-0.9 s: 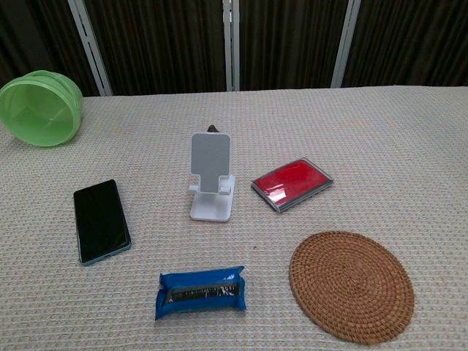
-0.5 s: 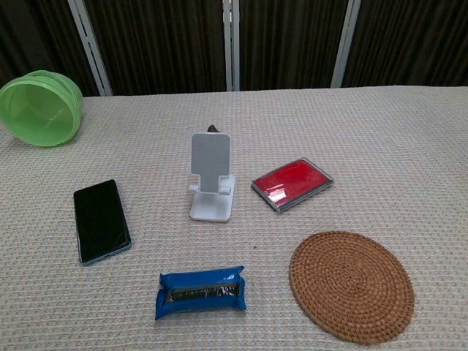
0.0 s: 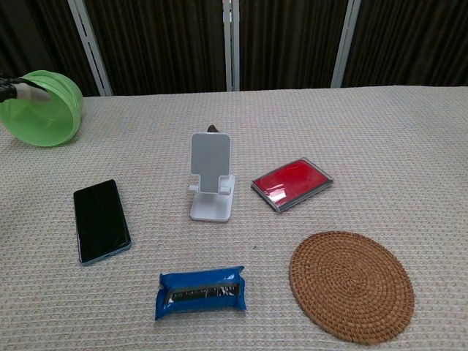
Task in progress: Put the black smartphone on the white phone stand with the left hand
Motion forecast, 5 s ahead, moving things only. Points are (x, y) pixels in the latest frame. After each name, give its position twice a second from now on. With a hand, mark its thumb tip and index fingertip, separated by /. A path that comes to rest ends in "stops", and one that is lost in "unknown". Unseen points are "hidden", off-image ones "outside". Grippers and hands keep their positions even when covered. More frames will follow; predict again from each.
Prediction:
black smartphone: (102, 222) (102, 222) (102, 222) (100, 222) (97, 206) (124, 137) (173, 109) (202, 120) (210, 127) (211, 132) (210, 136)
left robot hand: (0, 150)/(49, 97) (44, 208)/(113, 158) (71, 242)/(150, 198) (72, 241)/(137, 209) (74, 227)/(124, 201) (102, 155)/(152, 131) (150, 126)/(200, 117) (177, 140)/(226, 140) (184, 151)/(234, 150) (185, 157)/(236, 155) (185, 162)/(236, 160)

